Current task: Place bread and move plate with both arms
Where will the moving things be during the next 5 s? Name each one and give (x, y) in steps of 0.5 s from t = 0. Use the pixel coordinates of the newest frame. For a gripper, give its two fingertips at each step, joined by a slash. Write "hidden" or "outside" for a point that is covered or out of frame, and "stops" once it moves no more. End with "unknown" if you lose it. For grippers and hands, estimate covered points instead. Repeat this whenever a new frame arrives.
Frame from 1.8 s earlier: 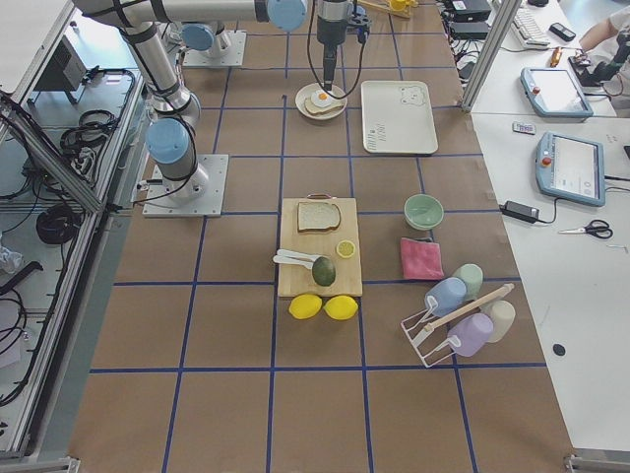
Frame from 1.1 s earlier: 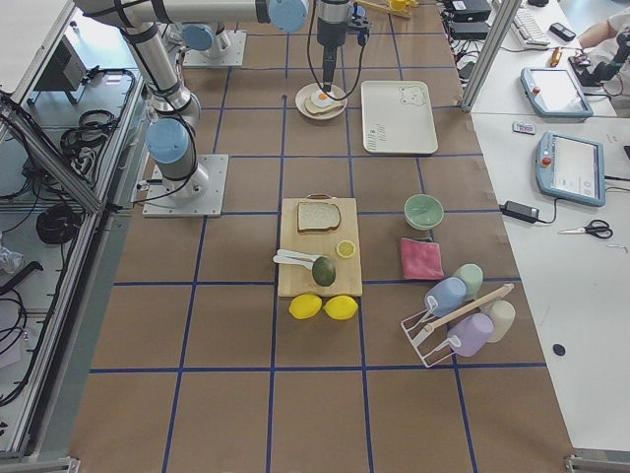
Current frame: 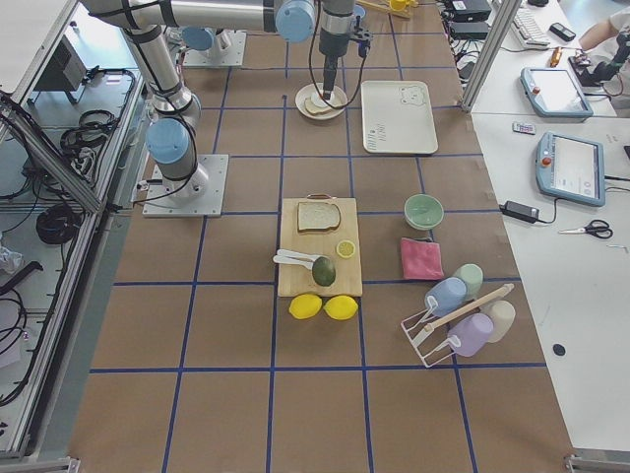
robot's right gripper: (328, 82)/(326, 100) (328, 79)/(326, 98) (328, 81)/(326, 100) (335, 98)/(332, 117) (340, 139)/(337, 154) (336, 173)/(335, 185) (333, 191)/(331, 205) (335, 198)/(334, 211) (334, 202)/(333, 211) (333, 205)/(332, 208) (334, 198)/(334, 199)

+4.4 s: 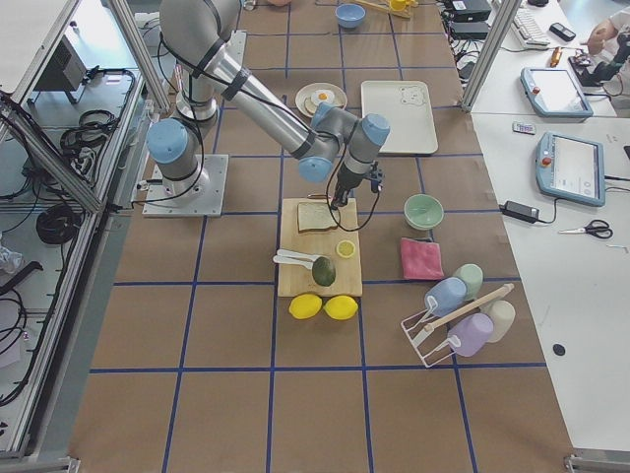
plain bread slice: (319, 216) (322, 216) (323, 178) (319, 141) (314, 106) (312, 83) (320, 90) (325, 95) stops
robot's left gripper: outside outside outside outside outside outside outside outside outside outside outside/(338, 4)
robot's right gripper: (332, 205)/(332, 208) (335, 201)/(335, 202) (334, 166)/(334, 167) (336, 95)/(336, 96) (323, 64)/(322, 64) (326, 68)/(326, 69) (329, 74)/(328, 74) (336, 74)/(334, 77) (349, 67)/(344, 82) (354, 76)/(353, 93) (354, 79)/(354, 96)

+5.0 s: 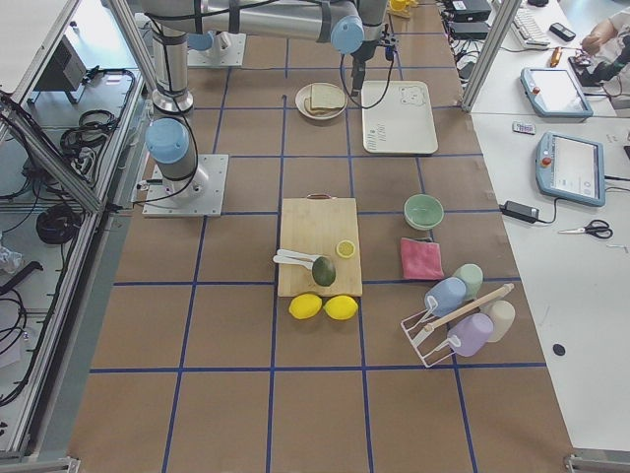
robot's left gripper: outside/(338, 3) (340, 21)/(343, 33) (342, 40)/(346, 52) (339, 47)/(343, 60) (336, 50)/(340, 64) (329, 58)/(332, 71) (319, 71)/(322, 84) (317, 76)/(320, 87) (317, 80)/(319, 87) (319, 83)/(319, 84) (327, 79)/(327, 79)
robot's right gripper: (354, 79)/(354, 96) (354, 81)/(354, 98) (354, 80)/(357, 97) (351, 75)/(355, 92) (342, 70)/(346, 88) (338, 78)/(343, 97) stops

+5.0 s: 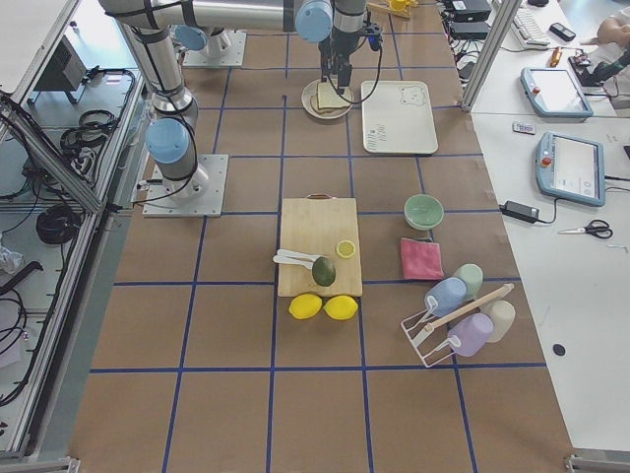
plain bread slice: (334, 95) (342, 91) (352, 87) (381, 91) (398, 96) (399, 103) (400, 109) stops
white plate with egg toast: (327, 100) (335, 95) (345, 91) (374, 94) (392, 99) (393, 106) (395, 113) stops
robot's left gripper: (326, 79)/(326, 79) (333, 74)/(333, 75) (345, 70)/(345, 70) (371, 72)/(371, 72) (386, 82)/(387, 83) (386, 89)/(386, 89) (384, 86)/(387, 89) (368, 45)/(373, 54) (338, 2)/(340, 12) outside outside

